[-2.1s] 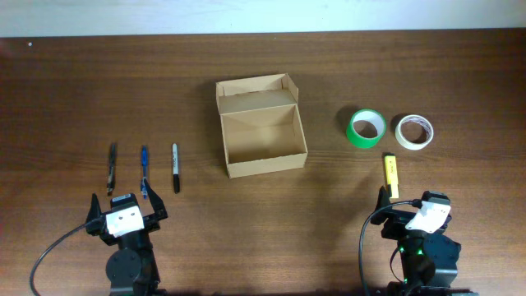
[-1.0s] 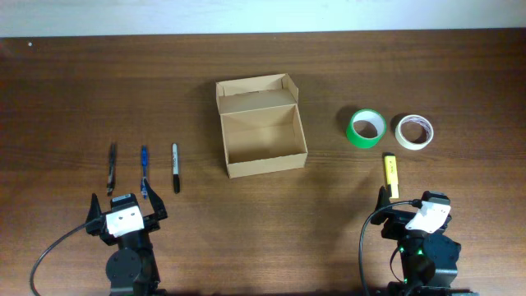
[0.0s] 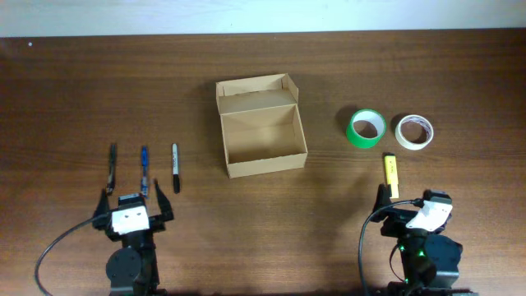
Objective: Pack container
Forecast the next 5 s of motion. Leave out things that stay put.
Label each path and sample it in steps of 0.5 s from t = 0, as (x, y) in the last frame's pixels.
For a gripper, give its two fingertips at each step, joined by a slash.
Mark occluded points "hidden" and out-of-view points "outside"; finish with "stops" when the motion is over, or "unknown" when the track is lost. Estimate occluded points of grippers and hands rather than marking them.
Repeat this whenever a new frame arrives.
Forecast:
green tape roll: (366, 128) (366, 128) (366, 128) (366, 128) (366, 128) (366, 128) (362, 124) (344, 102) (326, 81) (276, 96) (251, 122)
robot's left gripper: (106, 190)/(153, 181) (98, 148)/(149, 142) (93, 88)/(140, 85) (97, 94)/(141, 91) stops
robot's right gripper: (382, 187)/(423, 193) (392, 176)/(440, 177) (389, 124)/(436, 122) (368, 109)/(406, 114) (365, 116)/(397, 120) (367, 128)/(388, 132) (371, 124)/(390, 128) (379, 131)/(380, 131) (372, 100)/(372, 100) (279, 89)/(280, 89) (259, 106)/(260, 105)

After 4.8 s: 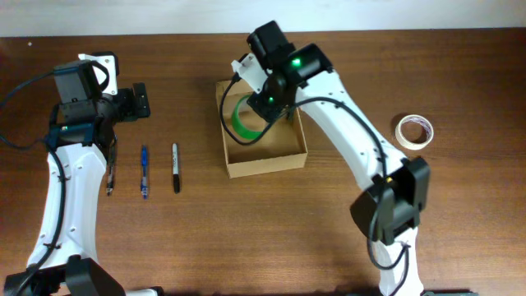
green tape roll: (251, 117) (250, 131) (247, 134) (245, 139) stops
white masking tape roll: (414, 132) (414, 132) (414, 132) (414, 132) (414, 132) (414, 132) (414, 132) (414, 132) (414, 132) (408, 129) (333, 95)
robot's right gripper: (262, 106)/(263, 106) (259, 119)/(259, 119) (254, 123)/(254, 123) (254, 131)/(256, 128) (256, 127)/(261, 121) (396, 20)/(416, 21) (429, 103)/(446, 112) (412, 135)/(428, 144) (415, 138)/(431, 148) (420, 145)/(421, 145) (371, 46)/(372, 46)

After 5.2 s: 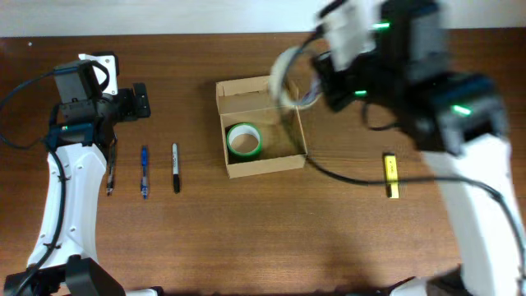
white masking tape roll: (297, 78) (260, 114) (250, 136) (247, 143) (247, 147) (247, 152) stops
yellow highlighter: (391, 175) (391, 175) hidden hidden hidden hidden (391, 175) (391, 175) (391, 175) (392, 170) (381, 134)
robot's right gripper: (316, 62)/(317, 62) (263, 106)/(263, 106) (261, 127)/(262, 127) (253, 139)/(257, 135) (250, 99)/(257, 91) (403, 24)/(420, 19) (406, 133)/(420, 134) (386, 170)/(403, 172) (387, 171)/(406, 172) (392, 176)/(393, 176) (396, 125)/(398, 125)

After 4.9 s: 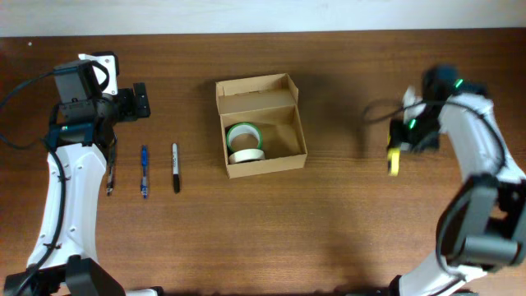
yellow highlighter: (394, 151) (328, 66) (266, 126) (279, 136) stops
open cardboard box: (261, 126) (261, 126) (261, 126) (256, 115) stops
dark gray pen: (111, 169) (111, 169) (111, 169) (111, 169) (111, 169) (111, 169) (111, 169) (111, 169) (111, 169) (111, 169) (113, 157)
robot's left gripper: (98, 94)/(142, 91) (97, 94)/(142, 91) (98, 94)/(142, 91) (97, 94)/(142, 91) (97, 94)/(142, 91) (97, 94)/(142, 91) (110, 101)/(152, 98) (118, 140)/(150, 136) (92, 175)/(120, 167) (104, 169)/(115, 166) (113, 168)/(114, 168)
robot's right gripper: (391, 156)/(392, 156) (333, 74)/(335, 73) (265, 126)/(266, 125) (267, 140)/(267, 140) (266, 108)/(266, 108) (441, 14)/(441, 14) (452, 73)/(452, 74) (426, 78)/(465, 93) stops

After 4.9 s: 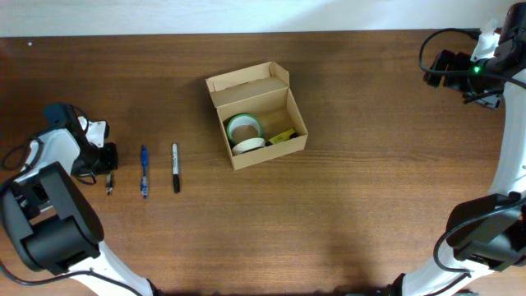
dark gray pen: (110, 169) (122, 113) hidden hidden (262, 113) (264, 116) stops
robot's left gripper: (111, 168)/(112, 168) (125, 128)/(126, 128) (201, 68)/(201, 68) (273, 107)/(273, 107) (264, 110)/(264, 110) (259, 102)/(269, 121) (166, 26)/(196, 46) (116, 149)/(144, 146) (129, 164)/(153, 160) (129, 168)/(146, 165) (136, 170)/(144, 170)

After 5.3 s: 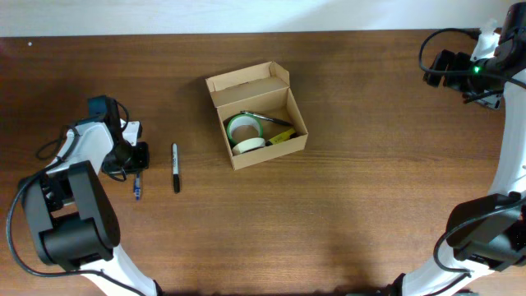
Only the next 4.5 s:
blue pen: (138, 173) (137, 115) hidden hidden hidden (259, 114) (261, 109) stops
robot's left gripper: (140, 170)/(140, 170) (141, 112)/(141, 112) (235, 98)/(235, 98) (264, 112)/(264, 112) (263, 119)/(263, 120) (251, 84)/(262, 105) (114, 64)/(143, 74) (144, 143)/(160, 144) (164, 164)/(181, 164) (175, 166)/(175, 166)

